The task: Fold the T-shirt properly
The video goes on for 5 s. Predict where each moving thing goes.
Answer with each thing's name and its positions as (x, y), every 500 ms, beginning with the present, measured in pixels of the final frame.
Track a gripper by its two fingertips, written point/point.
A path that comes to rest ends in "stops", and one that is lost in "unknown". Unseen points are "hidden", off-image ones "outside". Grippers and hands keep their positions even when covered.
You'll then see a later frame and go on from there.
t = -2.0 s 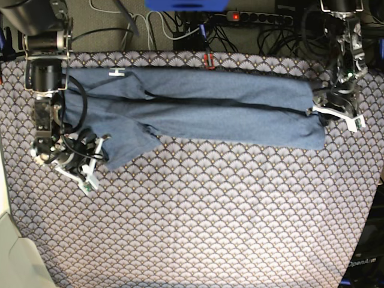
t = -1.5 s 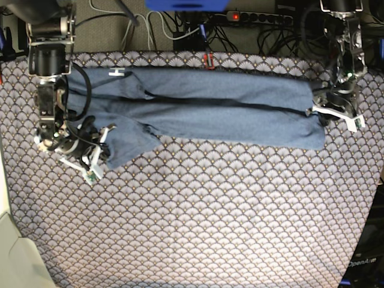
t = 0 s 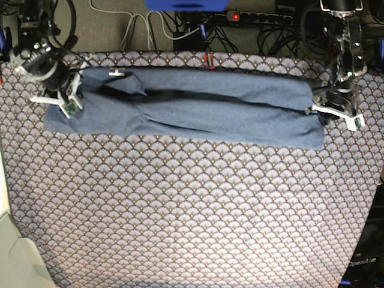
blue T-shirt: (182, 106) (182, 106) (182, 106) (182, 106) (182, 106) (179, 106) (163, 106) (154, 105) (146, 103) (143, 102) (143, 102)
robot's left gripper: (329, 121)/(320, 124) (333, 115)/(320, 121) (332, 117)/(318, 123) (330, 123)/(316, 128) (322, 121)/(309, 126) (310, 121)/(307, 122) (244, 137)/(241, 137) (170, 125)/(167, 125) (151, 116)/(144, 113) (166, 132)/(155, 129) (228, 123)/(206, 119)
robot's right gripper: (81, 98)/(80, 99) (86, 93)/(84, 94) (86, 91)/(84, 92) (86, 91)/(84, 92) (85, 95)/(83, 96) (84, 99)/(83, 100) (84, 91)/(83, 92) (83, 94)/(82, 95) (81, 94)/(80, 95) (77, 95)/(75, 96) (71, 106)/(56, 116)

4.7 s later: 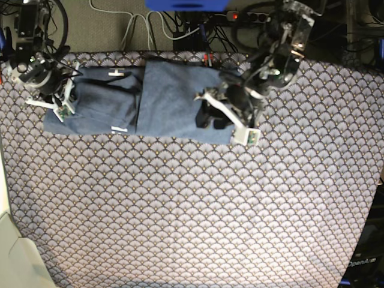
robot's left gripper: (211, 127)/(196, 125) (228, 122)/(206, 118) (229, 122)/(207, 118) (229, 122)/(207, 118) (229, 122)/(207, 118) (229, 120)/(207, 116) (232, 119)/(210, 115) (229, 125)/(206, 120) (229, 121)/(206, 116) (229, 117)/(206, 112) (233, 114)/(210, 109)
robot's right gripper: (74, 97)/(70, 99) (60, 110)/(45, 118) (52, 103)/(37, 107) (55, 106)/(39, 109) (59, 101)/(44, 104) (64, 102)/(50, 105) (66, 103)/(56, 106) (55, 108)/(54, 109) (59, 100)/(58, 100) (62, 97)/(47, 102) (64, 100)/(49, 104)

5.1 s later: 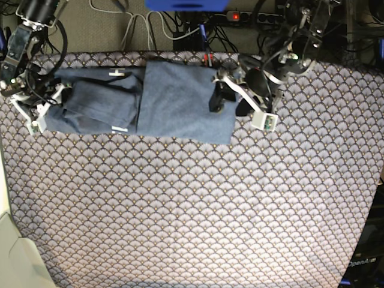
blue T-shirt: (143, 102) (143, 102) (143, 102) (149, 102) (162, 102) (178, 103) (187, 104) stops
robot's left gripper: (233, 114)/(210, 109) (233, 114)/(210, 109) (233, 114)/(210, 109) (231, 116)/(208, 111) (267, 121)/(244, 119) (314, 114)/(293, 118) (313, 107)/(292, 111) (313, 108)/(292, 111) (313, 104)/(292, 107) (322, 100)/(301, 104) (340, 102)/(320, 107)
robot's right gripper: (64, 99)/(49, 103) (69, 99)/(54, 102) (62, 99)/(60, 99) (54, 106)/(52, 107) (101, 102)/(99, 103) (160, 114)/(158, 116) (208, 111)/(206, 113) (214, 112)/(213, 114) (239, 108)/(229, 125) (204, 107)/(193, 125) (151, 126)/(139, 142)

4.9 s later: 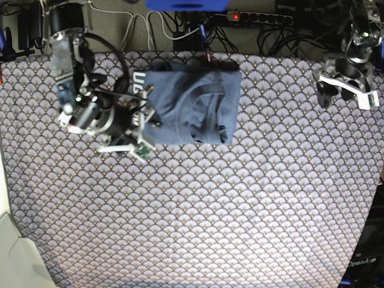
robot's right gripper: (159, 124)/(147, 140) (132, 115)/(119, 129) (155, 101)/(142, 115) (159, 110)/(147, 125) (159, 112)/(146, 128) (219, 114)/(210, 133) (217, 132)/(208, 150) (224, 123)/(216, 141) (226, 120)/(219, 133) (227, 148)/(221, 164) (166, 116)/(165, 117)

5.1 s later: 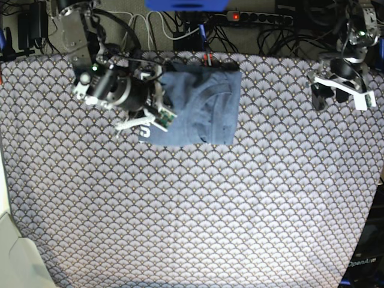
blue T-shirt: (190, 106) (190, 105) (189, 105) (188, 105) (187, 107) (186, 108) (178, 123) (174, 133) (177, 134) (181, 133) (182, 132)
robot's left gripper: (335, 103)/(314, 109) (334, 93)/(314, 99) (299, 85)/(298, 85) (234, 70)/(234, 70) (230, 71)/(230, 71) (226, 93)/(226, 93) (213, 138)/(213, 138) (218, 175)/(218, 176) (245, 173)/(245, 173) (316, 119)/(316, 119) (315, 107)/(315, 107)
robot's right gripper: (170, 109)/(169, 110) (181, 98)/(180, 99) (158, 117)/(157, 118) (102, 131)/(101, 132) (101, 130)/(100, 131) (102, 119)/(101, 120) (103, 108)/(102, 109) (107, 113)/(105, 114) (150, 101)/(149, 102) (137, 91)/(136, 93) (162, 130)/(161, 131)

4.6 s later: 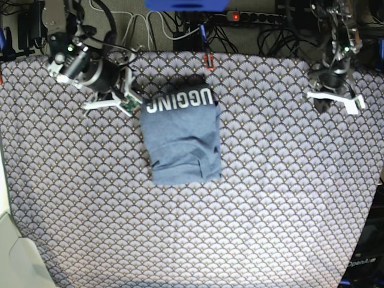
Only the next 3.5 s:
robot's left gripper: (318, 113)/(318, 113) (313, 104)/(313, 104) (314, 100)/(314, 100) (314, 100)/(314, 100) (314, 100)/(313, 100) (318, 90)/(317, 91) (314, 43)/(314, 44) outside
robot's right gripper: (139, 94)/(138, 95) (164, 131)/(163, 132) (170, 116)/(169, 117) (139, 126)/(138, 127) (145, 100)/(144, 101) (150, 80)/(149, 81) (106, 59)/(104, 60) (95, 6)/(94, 7)

